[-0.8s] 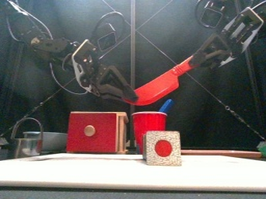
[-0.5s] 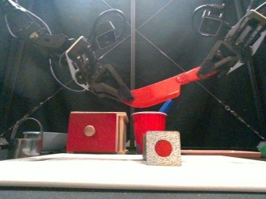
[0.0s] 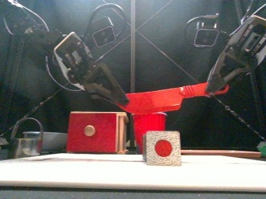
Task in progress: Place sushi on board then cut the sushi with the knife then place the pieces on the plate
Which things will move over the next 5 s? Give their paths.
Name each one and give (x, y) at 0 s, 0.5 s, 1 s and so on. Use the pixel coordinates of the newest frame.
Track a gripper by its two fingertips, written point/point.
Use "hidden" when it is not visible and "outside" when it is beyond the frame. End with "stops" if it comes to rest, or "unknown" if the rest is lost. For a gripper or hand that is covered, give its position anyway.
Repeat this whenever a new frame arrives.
red plastic knife: (169, 98) (172, 112) (174, 115) (175, 118) (174, 118) (174, 122) (175, 139) (170, 135) (172, 104) (182, 111) (185, 118)
left gripper: (128, 103)/(126, 105) (130, 117)/(127, 119) (130, 119)/(128, 121) (131, 121)/(128, 123) (130, 119)/(127, 121) (130, 125)/(127, 127) (128, 141)/(125, 143) (126, 138)/(123, 140) (128, 105)/(125, 108) (133, 113)/(130, 115) (135, 117)/(131, 120)
right gripper: (208, 92)/(208, 89) (214, 105)/(212, 101) (216, 110)/(214, 107) (218, 116)/(215, 113) (217, 116)/(214, 113) (217, 121)/(215, 118) (218, 139)/(215, 135) (207, 137)/(206, 133) (218, 105)/(215, 102) (230, 110)/(227, 108) (235, 120)/(230, 117)

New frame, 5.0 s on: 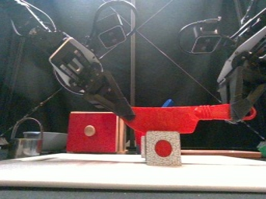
red plastic knife: (185, 118) (183, 127) (182, 135) (180, 143) (180, 135) (184, 122) (188, 113) (190, 118) (188, 139) (183, 126) (183, 92)
left gripper: (135, 117)/(131, 120) (133, 127)/(129, 129) (131, 137)/(127, 139) (129, 144)/(125, 147) (129, 136)/(125, 139) (131, 123)/(128, 125) (132, 112)/(129, 115) (132, 116)/(128, 119) (126, 138)/(123, 140) (123, 126)/(119, 129) (134, 85)/(131, 88)
right gripper: (235, 120)/(230, 117) (233, 130)/(228, 127) (231, 140)/(226, 136) (228, 148)/(223, 143) (230, 140)/(225, 136) (237, 126)/(231, 122) (244, 116)/(239, 113) (248, 123)/(242, 119) (249, 147)/(243, 142) (242, 131)/(236, 128) (236, 104)/(231, 101)

